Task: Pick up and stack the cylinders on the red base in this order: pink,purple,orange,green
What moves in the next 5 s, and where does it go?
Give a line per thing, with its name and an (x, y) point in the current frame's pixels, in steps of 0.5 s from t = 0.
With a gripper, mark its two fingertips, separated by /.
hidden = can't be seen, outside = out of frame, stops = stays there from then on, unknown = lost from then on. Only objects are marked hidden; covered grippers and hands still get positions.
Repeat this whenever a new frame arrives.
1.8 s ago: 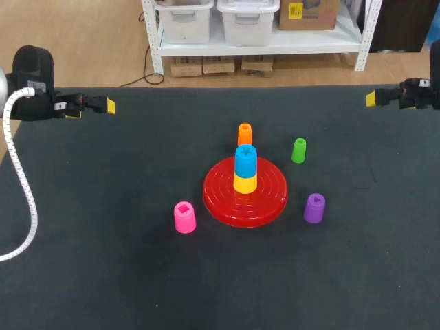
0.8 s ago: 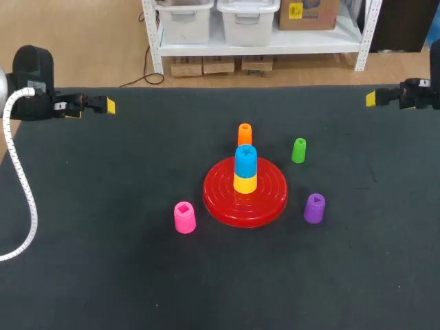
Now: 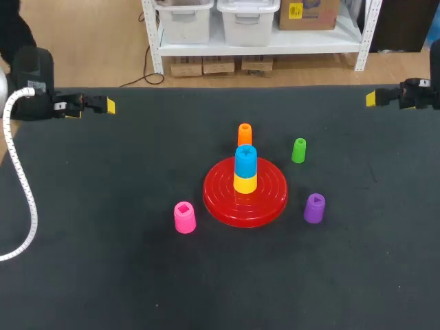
robot's left gripper: (80, 113)/(112, 110) (81, 111)/(113, 108) (121, 107)/(150, 123) (130, 113)/(144, 144) (128, 115)/(128, 148) (124, 117)/(119, 148) (112, 113)/(110, 144) stops
robot's right gripper: (370, 102)/(401, 104) (370, 102)/(401, 104) (370, 102)/(401, 104) (370, 102)/(401, 104) (370, 102)/(401, 104) (370, 102)/(400, 104) (370, 102)/(400, 104) (370, 102)/(401, 104) (318, 99)/(350, 87) (242, 142)/(265, 114) (205, 191)/(213, 155)

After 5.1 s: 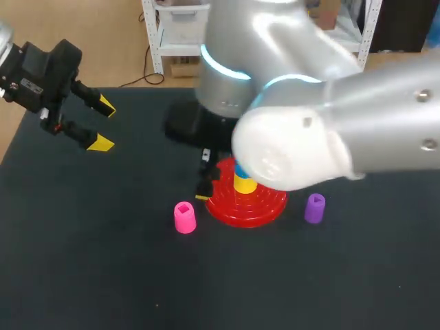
pink cylinder: (185, 217) (185, 217) (185, 217) (184, 218) (184, 218) (184, 218) (184, 218) (185, 218) (185, 218) (184, 219) (188, 186)
robot's right gripper: (203, 194)/(209, 158) (189, 216)/(191, 180) (187, 225)/(190, 188) (184, 218)/(187, 195) (186, 219)/(188, 200) (190, 202)/(190, 201) (184, 209)/(186, 196) (183, 227)/(188, 191) (182, 230)/(188, 194) (184, 217)/(186, 203) (187, 185)/(190, 171)

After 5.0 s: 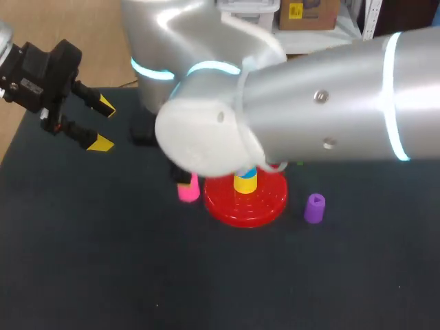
pink cylinder: (188, 186) (213, 151) (235, 133) (244, 139) (245, 144) (244, 148) (241, 150) (241, 151) (242, 146) stops
robot's right gripper: (187, 185)/(190, 171) (211, 135)/(216, 123) (238, 131)/(244, 119) (245, 138)/(251, 126) (243, 141)/(250, 129) (246, 146)/(252, 135) (239, 147)/(245, 135) (240, 150)/(246, 137) (242, 126)/(267, 97) (270, 95)/(300, 69) (269, 102)/(297, 79)

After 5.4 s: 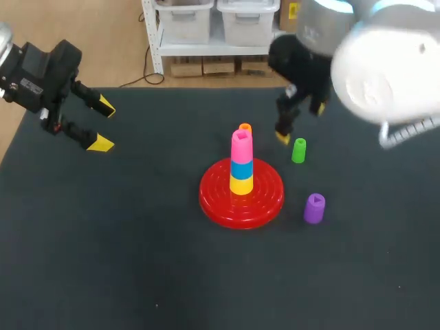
purple cylinder: (315, 208) (315, 208) (315, 208) (315, 208) (315, 208) (315, 208) (310, 191) (283, 148) (255, 118) (245, 122) (243, 125)
robot's right gripper: (285, 139)/(314, 114) (302, 196)/(330, 170) (302, 207)/(330, 182) (305, 210)/(329, 188) (312, 206)/(324, 195) (310, 204)/(320, 194) (312, 197)/(321, 188) (287, 128)/(296, 118) (244, 112)/(251, 101) (239, 116)/(246, 105) (242, 124)/(248, 113)

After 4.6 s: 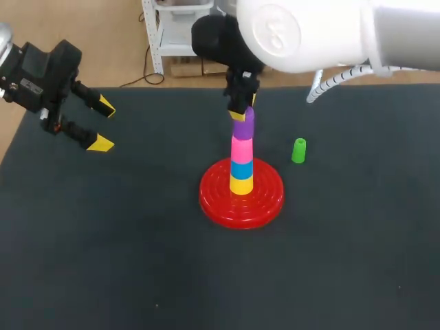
robot's right gripper: (240, 118)/(246, 107) (240, 124)/(246, 113) (240, 122)/(246, 111) (236, 124)/(242, 113) (234, 119)/(243, 108) (248, 85)/(276, 60) (249, 110)/(279, 91) (239, 134)/(268, 116) (232, 138)/(262, 121) (238, 134)/(257, 124) (240, 134)/(255, 126)

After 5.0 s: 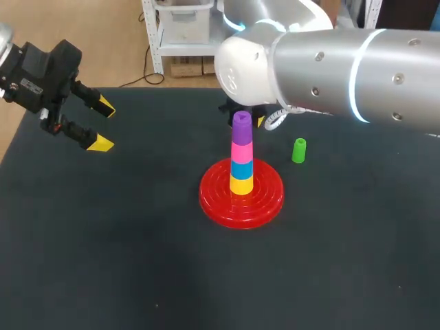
orange cylinder: hidden hidden hidden (240, 87) (239, 63) (245, 72) (246, 75) (246, 91) (244, 102) stops
robot's right gripper: (240, 134)/(255, 126) (240, 133)/(253, 126) (240, 125)/(249, 120) (237, 80)/(247, 74) (235, 52)/(246, 45) (244, 65)/(254, 57) (246, 66)/(255, 58) (248, 91)/(257, 83) (242, 98)/(250, 89) (241, 100)/(249, 91) (240, 102)/(249, 93)

